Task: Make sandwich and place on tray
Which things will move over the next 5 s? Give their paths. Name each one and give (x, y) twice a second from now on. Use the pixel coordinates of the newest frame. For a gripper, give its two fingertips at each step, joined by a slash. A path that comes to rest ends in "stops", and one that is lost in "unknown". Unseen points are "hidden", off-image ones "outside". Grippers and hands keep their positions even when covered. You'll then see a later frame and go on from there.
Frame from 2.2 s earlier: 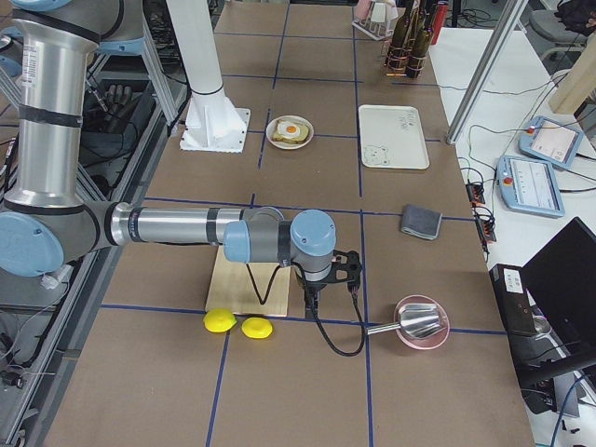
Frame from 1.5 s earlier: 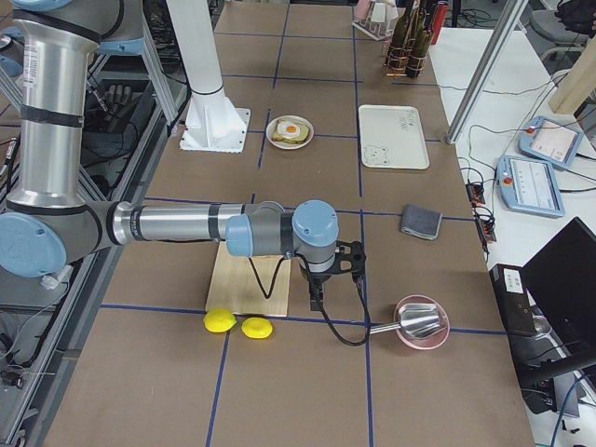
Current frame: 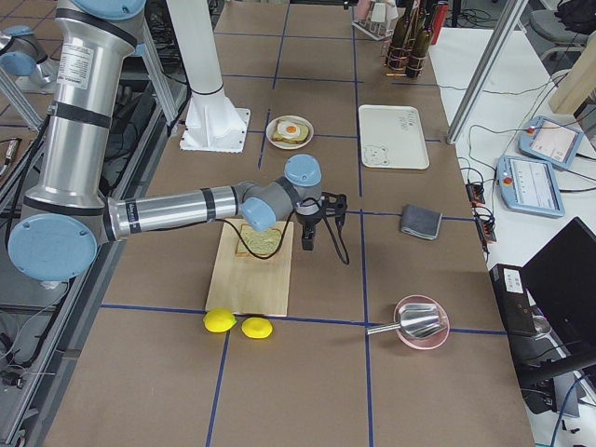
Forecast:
plain bread slice: (259, 241) (259, 241) (259, 241) (259, 241) (259, 241) (259, 242) (260, 243) (260, 244) (260, 246) (262, 240) (265, 226)
robot's left gripper: (345, 2)/(344, 9) (338, 24)/(339, 29) (332, 47)/(335, 51) (330, 55)/(333, 59) stops
robot's right gripper: (317, 223)/(314, 248) (299, 214)/(294, 238) (282, 222)/(277, 247) (268, 236)/(265, 260) (262, 244)/(260, 264) (259, 245)/(258, 260) (258, 248)/(257, 260) (257, 250)/(256, 260) (257, 251)/(256, 261) (256, 254)/(256, 257) (260, 241)/(259, 243)

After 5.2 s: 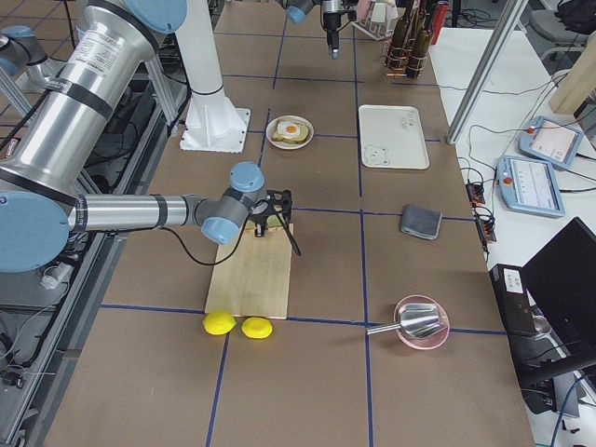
plain bread slice: (267, 220) (292, 178) (294, 159) (293, 141) (292, 124) stops
robot's left gripper: (330, 56)/(333, 59) (330, 56)/(333, 60) (330, 58)/(333, 62) (331, 59)/(334, 63) (331, 59)/(334, 63) (331, 60)/(334, 63) (331, 60)/(334, 64) (327, 68)/(330, 72) (313, 87)/(316, 93) (300, 99)/(302, 106) (290, 109)/(291, 114)
robot's right gripper: (264, 229)/(264, 231) (286, 186)/(286, 188) (306, 142)/(306, 144) (293, 126)/(293, 128) (291, 126)/(291, 128) (291, 129)/(291, 132) (293, 127)/(292, 138) (302, 121)/(298, 138) (309, 127)/(308, 143) (315, 136)/(317, 152) (319, 145)/(322, 162)

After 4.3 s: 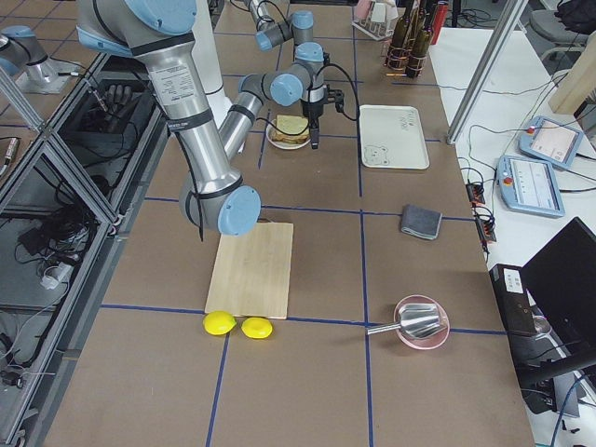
plain bread slice: (292, 125) (292, 125) (293, 126) (294, 126) (296, 128) (297, 129) hidden hidden hidden (378, 113) (385, 117)
white plate with egg toast: (290, 132) (290, 132) (290, 132) (290, 133) (292, 134) (293, 135) hidden hidden hidden (373, 119) (381, 124)
robot's left gripper: (306, 94)/(309, 101) (293, 105)/(294, 111) (289, 112)/(290, 117) (290, 117)/(291, 121) (290, 119)/(290, 120) (291, 116)/(291, 116) (291, 113)/(291, 113) (307, 109)/(307, 109) (335, 108)/(336, 108) (356, 111)/(356, 111) (369, 118)/(370, 118)
robot's right gripper: (312, 131)/(313, 147) (318, 141)/(321, 158) (319, 147)/(323, 164) (320, 148)/(323, 165) (320, 148)/(324, 166) (322, 153)/(326, 171) (323, 159)/(328, 177) (326, 175)/(333, 195) (334, 206)/(342, 230) (341, 240)/(350, 268) (345, 247)/(355, 275)

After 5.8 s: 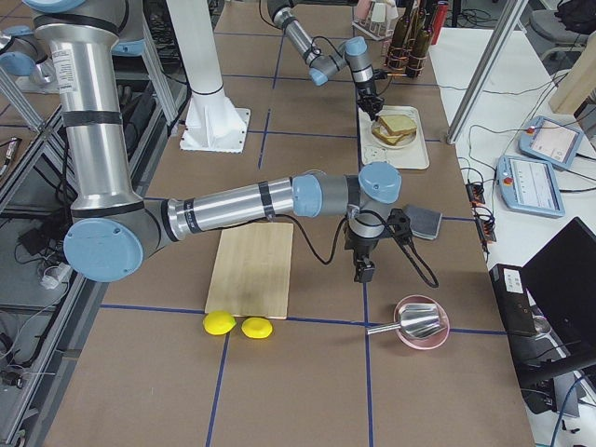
robot's left gripper: (372, 121)/(374, 121) (360, 100)/(372, 102) (347, 71)/(357, 75) (349, 36)/(353, 44) (353, 0)/(352, 12) outside outside stops
robot's right gripper: (348, 250)/(357, 279) (349, 250)/(358, 279) (338, 265)/(344, 295) (323, 275)/(324, 309) (323, 276)/(324, 310) (323, 276)/(323, 310) (323, 276)/(323, 310) (323, 278)/(322, 312) (321, 281)/(319, 315) (315, 289)/(313, 323) (317, 292)/(315, 327)

